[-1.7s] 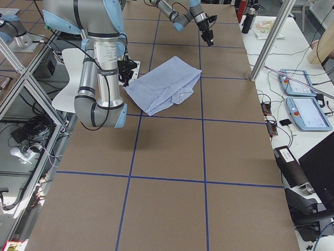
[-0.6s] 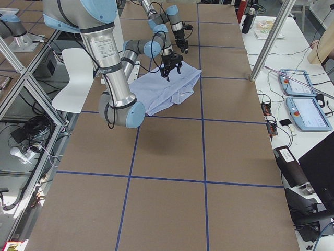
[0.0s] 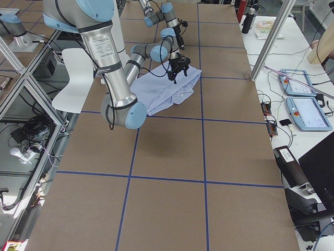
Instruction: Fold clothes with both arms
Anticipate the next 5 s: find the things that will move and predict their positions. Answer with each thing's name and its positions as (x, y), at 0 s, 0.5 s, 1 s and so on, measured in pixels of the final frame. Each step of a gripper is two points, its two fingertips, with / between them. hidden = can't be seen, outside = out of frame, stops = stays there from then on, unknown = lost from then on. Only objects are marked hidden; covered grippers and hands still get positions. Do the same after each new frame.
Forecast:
light blue shirt: (164, 85) (164, 85) (164, 85) (164, 85) (164, 85) (164, 85) (164, 85) (164, 85) (165, 85) (167, 83) (177, 77)
robot's left gripper: (181, 49)/(183, 50) (176, 53)/(176, 53) (177, 55)/(176, 56) (177, 56)/(177, 57) (177, 57)/(176, 58) (177, 57)/(176, 58) (177, 57)/(176, 58) (177, 57)/(176, 58) (176, 58)/(175, 58) (176, 56)/(176, 56) (195, 53)/(195, 53)

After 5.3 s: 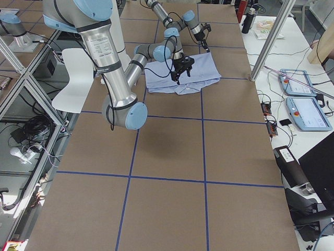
light blue shirt: (183, 74) (187, 73) stops
robot's left gripper: (209, 52)/(209, 53) (221, 52)/(222, 54) (212, 43)/(212, 45) (198, 34)/(198, 35) (196, 33)/(196, 34) stops
robot's right gripper: (189, 77)/(179, 85) (189, 76)/(179, 84) (180, 74)/(173, 82) (168, 74)/(166, 82) (162, 77)/(163, 83) (161, 78)/(163, 84) (161, 78)/(163, 83) (161, 79)/(163, 85) (161, 82)/(164, 88) (161, 85)/(163, 91) (166, 79)/(169, 84)

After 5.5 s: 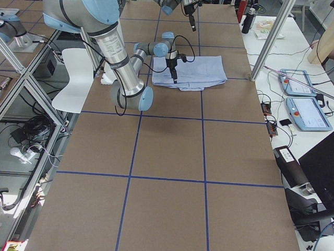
robot's right gripper: (173, 79)/(176, 84) (180, 85)/(183, 90) (182, 85)/(184, 90) (178, 75)/(174, 82) (170, 71)/(162, 78) (167, 74)/(156, 79) (164, 77)/(154, 82) (163, 78)/(153, 83) (162, 78)/(153, 83) (161, 80)/(154, 84) (158, 82)/(157, 82)

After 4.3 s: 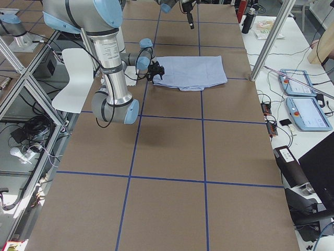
robot's left gripper: (193, 29)/(193, 29) (193, 29)/(193, 29) (193, 29)/(192, 29) (190, 30)/(191, 29) (176, 41)/(178, 40) (160, 52)/(163, 52) (153, 57)/(156, 58) stops
robot's right gripper: (162, 79)/(153, 83) (160, 81)/(155, 83) (158, 81)/(158, 81) (157, 78)/(157, 78) (155, 78)/(155, 78) stops

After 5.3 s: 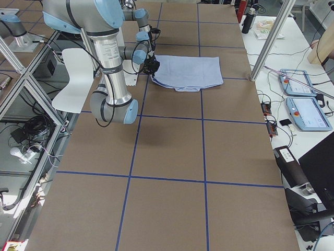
light blue shirt: (187, 73) (190, 72) (194, 72) (200, 73) (204, 73) (208, 74) (212, 75) stops
robot's left gripper: (153, 54)/(153, 54) (162, 45)/(162, 45) (188, 44)/(188, 44) (205, 47)/(205, 47) (215, 53)/(215, 53) (220, 55)/(222, 55) (223, 50)/(227, 50) (219, 43)/(222, 43) (212, 35)/(215, 35) (211, 31)/(213, 30) (210, 30)/(212, 29)
robot's right gripper: (154, 76)/(154, 76) (165, 70)/(164, 70) (190, 69)/(190, 69) (206, 72)/(206, 72) (214, 76)/(214, 76) (224, 79)/(223, 79) (235, 71)/(228, 77) (230, 68)/(222, 76) (228, 66)/(220, 74) (224, 74)/(217, 82) (221, 78)/(215, 85)

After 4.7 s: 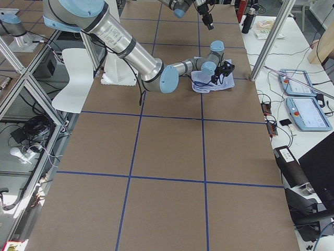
light blue shirt: (212, 75) (212, 75) (212, 75) (212, 75) (212, 75) (213, 75) (213, 75) (215, 76) (217, 77) stops
robot's left gripper: (211, 30)/(213, 29) (210, 30)/(212, 30) (210, 30)/(212, 30) (210, 30)/(212, 29) (210, 30)/(212, 29) (210, 30)/(212, 29) (210, 30)/(212, 29) (210, 31)/(212, 30) (210, 31)/(212, 31) (208, 32)/(210, 32) (207, 26)/(206, 27)
robot's right gripper: (223, 76)/(216, 84) (220, 79)/(214, 85) (219, 81)/(213, 87) (217, 82)/(212, 87) (216, 82)/(211, 87) (215, 83)/(215, 84) (226, 78)/(226, 79) (233, 79)/(233, 79) (238, 76)/(234, 81) (239, 76)/(233, 85) (231, 93)/(226, 103)

